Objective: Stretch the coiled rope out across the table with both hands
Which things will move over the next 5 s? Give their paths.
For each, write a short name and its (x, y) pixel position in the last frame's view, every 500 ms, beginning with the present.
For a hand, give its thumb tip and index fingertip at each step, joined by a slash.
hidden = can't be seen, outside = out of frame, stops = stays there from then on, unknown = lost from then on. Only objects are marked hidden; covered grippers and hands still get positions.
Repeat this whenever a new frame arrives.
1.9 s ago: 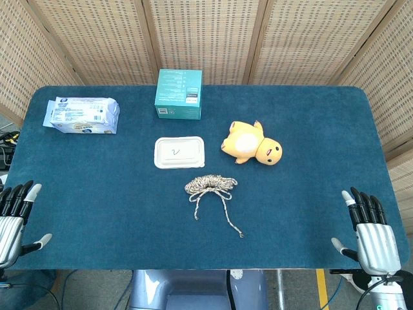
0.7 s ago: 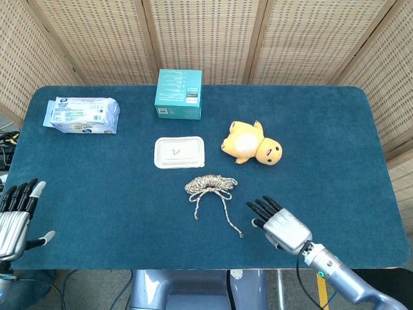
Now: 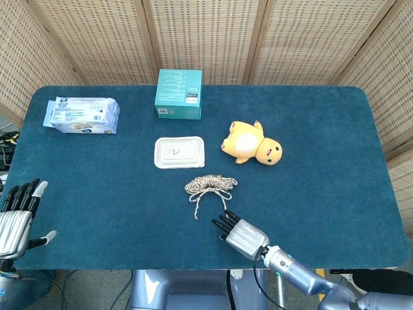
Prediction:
left robot hand: (56, 232)/(46, 182) (56, 232)/(47, 182) (57, 232)/(49, 183) (58, 232)/(51, 183) (59, 232)/(51, 183) (60, 232)/(52, 183) (60, 232)/(53, 183) (61, 232)/(55, 184) (66, 232)/(63, 183) (103, 217)/(114, 173) (159, 200)/(166, 193)
right robot hand: (232, 242)/(221, 237) (235, 237)/(228, 234) (248, 224)/(243, 219) (253, 225)/(246, 214) (250, 224)/(245, 212) (251, 223)/(247, 213) (250, 223)/(248, 215) (250, 223)/(248, 217) (249, 221)/(248, 217) (253, 214)/(251, 209) (251, 213)/(249, 209)

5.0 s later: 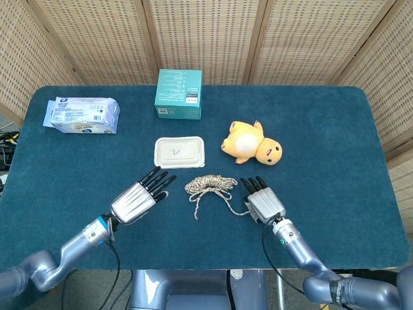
coiled beige rope: (212, 189) (212, 189) (212, 189) (212, 189) (212, 189) (212, 189) (212, 189) (213, 188) (208, 190) (203, 193) (201, 194)
left robot hand: (159, 200)/(166, 193) (190, 209)/(196, 206) (199, 215)/(204, 212) (203, 218)/(208, 216) (203, 219)/(208, 218) (202, 219)/(206, 218) (201, 218)/(205, 217) (191, 211)/(195, 210) (153, 195)/(158, 192) (118, 186)/(122, 182) (101, 194)/(108, 176)
right robot hand: (251, 213)/(249, 209) (252, 209)/(250, 205) (253, 209)/(251, 204) (254, 209)/(252, 204) (255, 209)/(253, 204) (255, 209)/(253, 204) (256, 209)/(254, 204) (258, 206)/(256, 201) (276, 199)/(275, 195) (294, 196)/(292, 191) (301, 198)/(298, 178)

